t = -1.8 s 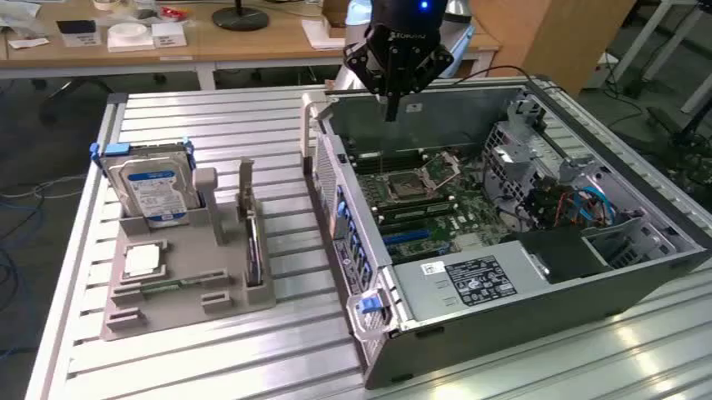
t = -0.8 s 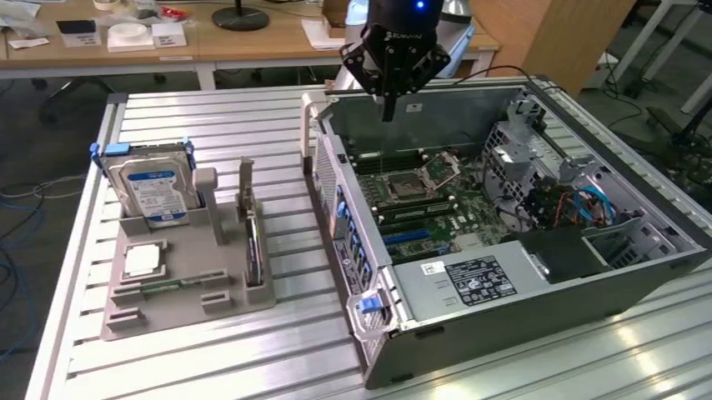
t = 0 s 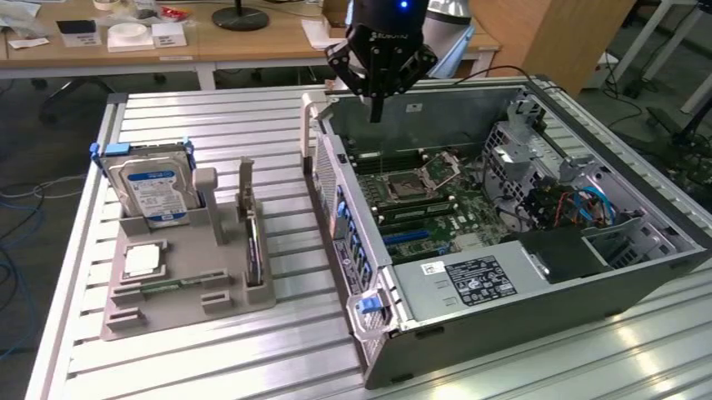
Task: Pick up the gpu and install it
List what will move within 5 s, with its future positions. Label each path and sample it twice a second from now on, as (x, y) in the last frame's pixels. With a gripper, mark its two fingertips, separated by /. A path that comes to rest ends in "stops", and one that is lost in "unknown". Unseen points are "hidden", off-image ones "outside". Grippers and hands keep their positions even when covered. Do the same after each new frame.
gripper: (371, 121)/(371, 121) (366, 122)/(366, 122) (360, 122)/(360, 122) (355, 123)/(354, 123) (350, 123)/(350, 123) (346, 124)/(345, 124) (342, 124)/(341, 124) (338, 124)/(338, 124) (335, 125)/(334, 125) (330, 125)/(330, 125) (325, 126)/(325, 126)

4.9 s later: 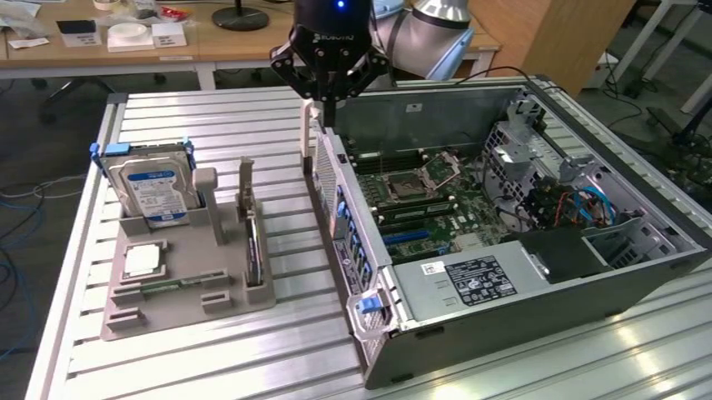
gripper: (326, 126)/(326, 126) (322, 126)/(321, 126) (318, 127)/(317, 127) (313, 127)/(313, 127) (309, 128)/(309, 128) (305, 128)/(304, 128) (300, 129)/(299, 129) (296, 130)/(295, 130) (291, 130)/(291, 130) (287, 131)/(286, 131) (282, 132)/(282, 132)

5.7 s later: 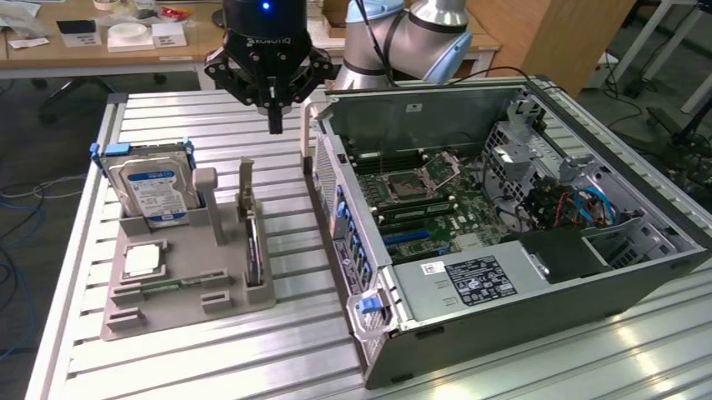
gripper: (276, 132)/(276, 132) (271, 133)/(271, 133) (267, 134)/(266, 134) (262, 135)/(261, 135) (257, 135)/(256, 135) (252, 136)/(252, 136) (248, 137)/(247, 137) (242, 138)/(242, 138) stops

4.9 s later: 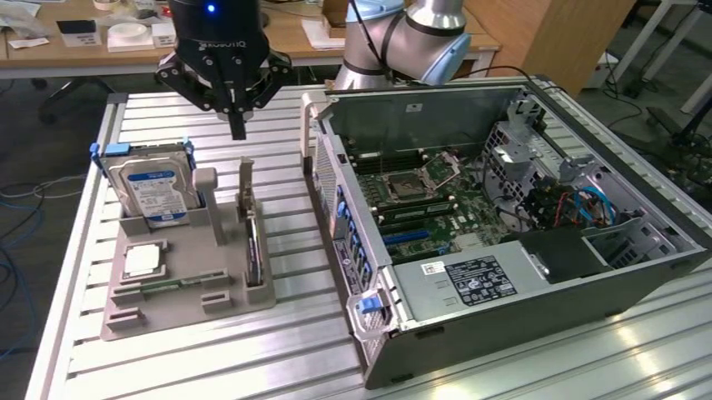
gripper: (239, 138)/(239, 138) (240, 138)/(239, 138) (249, 138)/(230, 139) (256, 137)/(222, 139) (258, 137)/(219, 140) (258, 140)/(219, 144) (261, 143)/(215, 148) (261, 147)/(215, 151) (262, 151)/(217, 155) stops

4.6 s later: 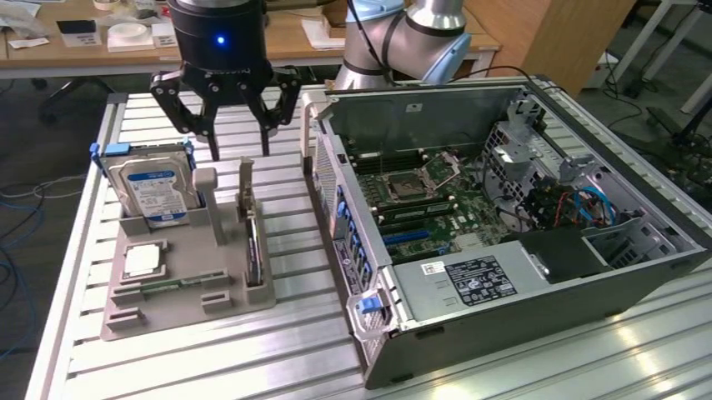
gripper: (263, 154)/(218, 159) (263, 156)/(219, 161) (263, 159)/(219, 163) (264, 161)/(220, 166) (264, 163)/(220, 168) (264, 166)/(221, 170) (264, 168)/(221, 172) (265, 170)/(222, 175) (265, 172)/(222, 177) stops

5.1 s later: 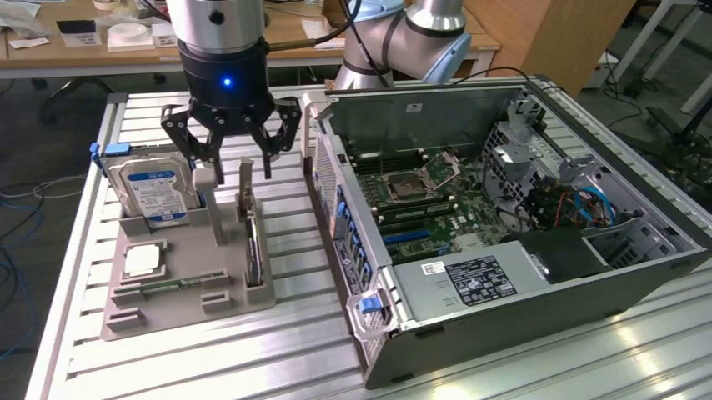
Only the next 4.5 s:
gripper: (265, 177)/(223, 181) (265, 179)/(224, 184) (264, 184)/(223, 188) (265, 189)/(223, 194) (267, 195)/(225, 200) (268, 197)/(227, 202) (269, 199)/(228, 204) (270, 204)/(229, 209) (270, 209)/(229, 214) (270, 211)/(230, 216)

